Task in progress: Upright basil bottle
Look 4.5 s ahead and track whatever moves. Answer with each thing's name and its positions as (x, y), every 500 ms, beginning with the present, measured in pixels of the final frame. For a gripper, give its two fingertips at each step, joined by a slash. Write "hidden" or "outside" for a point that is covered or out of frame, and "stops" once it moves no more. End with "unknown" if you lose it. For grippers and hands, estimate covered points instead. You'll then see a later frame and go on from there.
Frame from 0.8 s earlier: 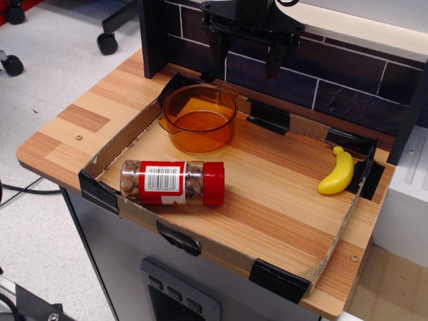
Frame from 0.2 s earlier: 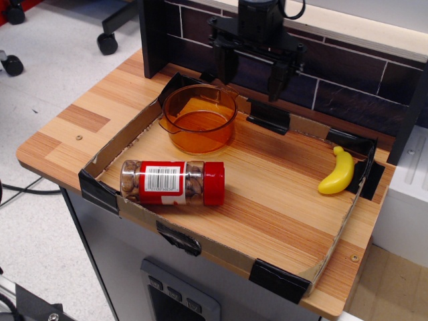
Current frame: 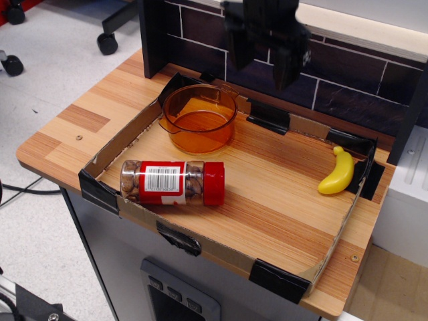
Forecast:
basil bottle with red cap: (173, 183) (173, 183) (173, 183) (173, 183) (173, 184) (173, 185) (186, 181) (215, 170) (228, 166) (235, 165)
black robot gripper: (239, 69)/(282, 89) (257, 102)/(268, 142) (245, 136)/(237, 185) (233, 147)/(225, 192) (227, 169)/(221, 205) (227, 183)/(221, 216) (237, 176)/(231, 209) (253, 146)/(253, 178) (253, 135)/(251, 166) (254, 131)/(252, 162)

